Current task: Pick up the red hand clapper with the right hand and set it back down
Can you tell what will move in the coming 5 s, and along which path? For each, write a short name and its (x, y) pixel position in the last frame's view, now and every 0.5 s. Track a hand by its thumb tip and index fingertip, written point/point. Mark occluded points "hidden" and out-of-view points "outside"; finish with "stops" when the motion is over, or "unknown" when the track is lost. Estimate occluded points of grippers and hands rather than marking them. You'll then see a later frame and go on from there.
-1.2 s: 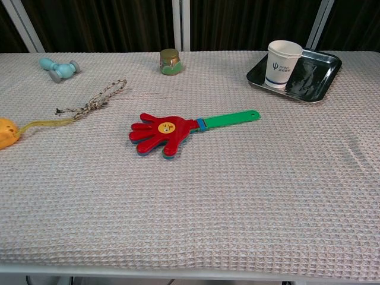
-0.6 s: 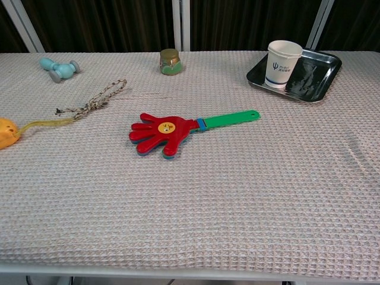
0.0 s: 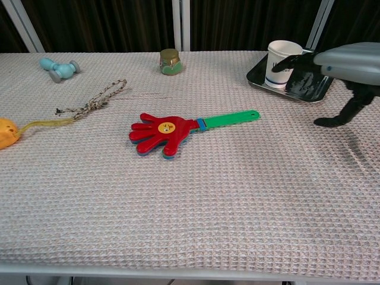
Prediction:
red hand clapper with green handle: (184, 129) (184, 129) (184, 129) (184, 129) (185, 128) (180, 123) (172, 99) (184, 51) (240, 18) (210, 28) (206, 43)
right robot hand: (315, 122)/(273, 70) (224, 136)/(192, 91) (206, 135)/(181, 102) (196, 135)/(180, 115) (193, 132)/(183, 117) (189, 126)/(180, 113) (183, 103)/(176, 89) (196, 59)/(196, 44) (227, 30)/(223, 14) (217, 35)/(213, 16) (222, 47)/(217, 27)

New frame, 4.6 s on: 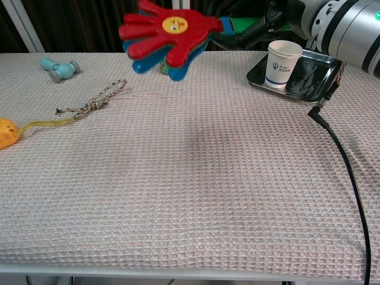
red hand clapper with green handle: (199, 32) (208, 46) (253, 24) (258, 30) (231, 61) (272, 27) (290, 11) (252, 25) (202, 71) (178, 113) (172, 131)
right robot hand: (213, 38)/(209, 18) (224, 50)/(219, 30) (242, 24)/(242, 12) (248, 30)/(248, 18) (245, 63)/(238, 46) (260, 31)/(256, 17) (266, 7)/(266, 1) (250, 26)/(250, 14) (213, 77)/(213, 61) (192, 106)/(193, 64) (188, 111)/(189, 40)

